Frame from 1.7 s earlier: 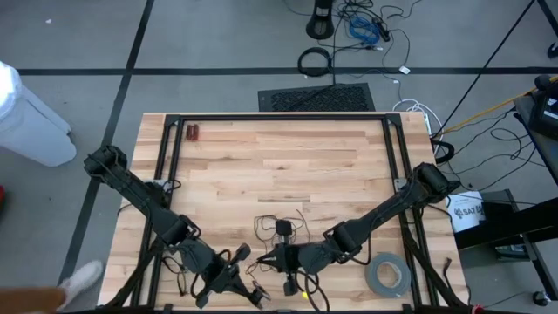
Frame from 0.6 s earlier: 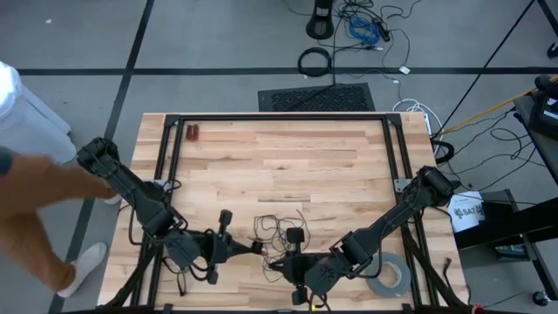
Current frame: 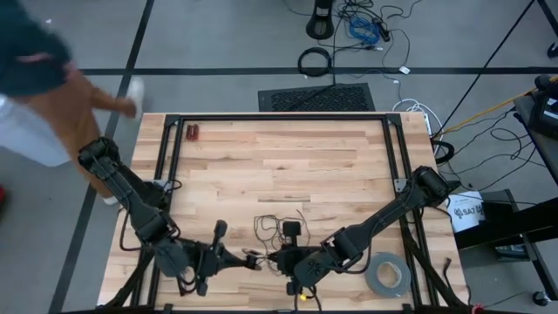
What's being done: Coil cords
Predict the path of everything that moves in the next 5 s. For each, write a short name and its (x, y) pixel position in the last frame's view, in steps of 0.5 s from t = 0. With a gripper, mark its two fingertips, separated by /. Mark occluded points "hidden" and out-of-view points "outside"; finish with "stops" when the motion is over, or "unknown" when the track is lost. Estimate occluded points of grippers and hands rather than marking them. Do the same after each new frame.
black oval cord winder: (252, 257) (249, 265) (249, 268) (249, 269) (249, 276) (249, 286) (249, 295) (251, 290) (255, 274) (250, 270) (243, 268)
robot's left gripper: (243, 264)/(243, 264) (238, 275)/(238, 275) (239, 276)/(239, 276) (238, 278)/(238, 278) (237, 284)/(237, 284) (229, 303)/(229, 303) (233, 307)/(233, 307) (241, 298)/(241, 298) (247, 281)/(247, 281) (243, 263)/(243, 263) (233, 268)/(233, 268)
robot's right gripper: (268, 256)/(268, 256) (285, 276)/(285, 273) (277, 276)/(278, 265) (269, 264)/(269, 253) (267, 258)/(267, 257) (261, 249)/(261, 249) (249, 252)/(249, 252) (253, 257)/(253, 257) (263, 271)/(263, 271) (272, 276)/(272, 276) (277, 272)/(277, 272)

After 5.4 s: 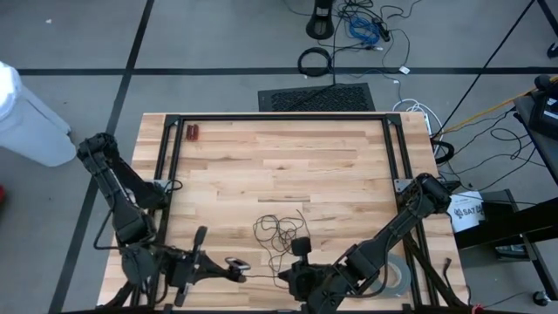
black oval cord winder: (237, 266) (236, 268) (235, 270) (234, 271) (234, 272) (230, 289) (233, 297) (236, 304) (241, 300) (251, 291) (250, 279)
robot's left gripper: (226, 275)/(226, 275) (224, 279)/(224, 279) (222, 280)/(222, 280) (222, 281)/(222, 281) (222, 281)/(222, 281) (216, 298)/(216, 298) (222, 311)/(222, 311) (223, 312)/(223, 312) (229, 306)/(229, 306) (238, 298)/(238, 298) (240, 283)/(240, 283)
robot's right gripper: (278, 273)/(278, 273) (278, 278)/(277, 272) (269, 288)/(268, 281) (264, 290)/(262, 276) (257, 290)/(256, 282) (253, 272)/(253, 272) (238, 264)/(238, 264) (233, 262)/(233, 262) (238, 267)/(238, 267) (243, 268)/(243, 268) (258, 274)/(258, 274)

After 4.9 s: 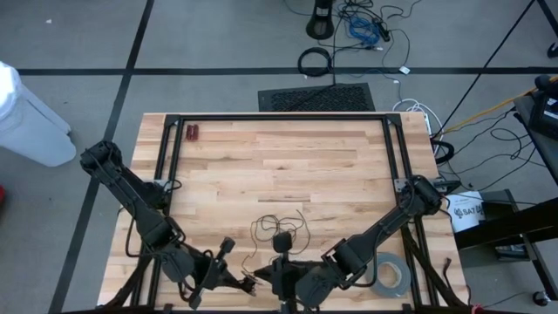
black oval cord winder: (250, 281) (250, 274) (247, 277) (245, 280) (242, 281) (241, 283) (241, 285) (241, 288) (242, 298) (235, 309) (236, 311)
robot's left gripper: (240, 286)/(240, 286) (239, 278)/(239, 278) (236, 286)/(236, 286) (232, 290)/(232, 290) (229, 289)/(229, 289) (229, 291)/(229, 291) (228, 291)/(228, 291) (227, 296)/(227, 296) (229, 306)/(229, 306) outside outside
robot's right gripper: (255, 272)/(255, 272) (266, 284)/(266, 284) (257, 278)/(257, 278) (256, 281)/(255, 278) (259, 283)/(257, 273) (254, 268)/(253, 257) (251, 266)/(250, 259) (248, 254)/(248, 254) (241, 252)/(241, 252) (239, 267)/(239, 267) (240, 271)/(240, 271)

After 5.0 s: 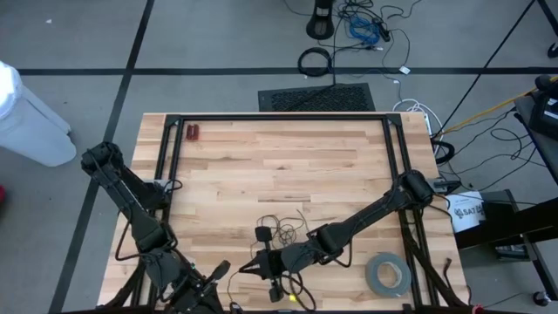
black oval cord winder: (236, 311) (249, 302) (249, 287) (246, 278) (242, 268) (242, 261) (243, 256) (244, 251) (245, 251) (245, 249) (245, 247)
robot's left gripper: outside (236, 307)/(236, 307) (239, 291)/(239, 291) (235, 284)/(235, 284) (231, 274)/(231, 274) (230, 273)/(230, 273) (231, 269)/(231, 269) (236, 258)/(236, 258) (236, 258)/(236, 258) (235, 261)/(235, 261) (236, 255)/(236, 255)
robot's right gripper: (240, 271)/(240, 271) (243, 279)/(243, 279) (256, 293)/(256, 293) (266, 289)/(266, 289) (272, 290)/(272, 290) (278, 284)/(277, 280) (273, 271)/(272, 264) (297, 266)/(298, 259) (286, 263)/(287, 256) (275, 273)/(274, 265) (256, 266)/(256, 254)

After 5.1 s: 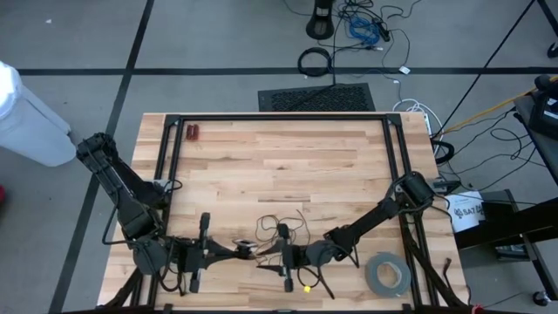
robot's right gripper: (257, 265)/(256, 255) (256, 261)/(256, 260) (259, 262)/(259, 262) (259, 257)/(259, 256) (272, 275)/(272, 272) (267, 272)/(266, 263) (268, 271)/(267, 261) (271, 280)/(269, 270) (268, 282)/(267, 272) (260, 270)/(260, 260) (264, 268)/(263, 258)

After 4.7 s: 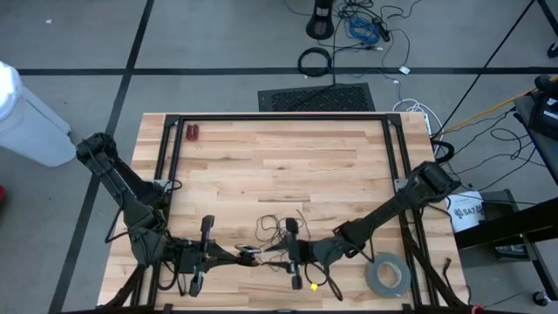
black oval cord winder: (248, 251) (248, 254) (246, 260) (244, 264) (241, 269) (239, 276) (239, 277) (238, 286) (234, 300) (234, 308) (242, 300)
robot's left gripper: (238, 261)/(238, 261) (237, 264)/(237, 264) (234, 272)/(234, 272) (232, 275)/(232, 275) (230, 279)/(230, 279) (227, 285)/(227, 285) (226, 287)/(226, 287) (224, 293)/(224, 293) (217, 312)/(217, 312) outside (228, 305)/(228, 305)
robot's right gripper: (264, 262)/(264, 252) (262, 273)/(260, 264) (262, 268)/(262, 268) (269, 281)/(269, 280) (269, 285)/(267, 276) (263, 279)/(262, 269) (258, 277)/(257, 272) (255, 270)/(255, 270) (238, 256)/(238, 256) (233, 261)/(233, 261) (236, 270)/(236, 270)

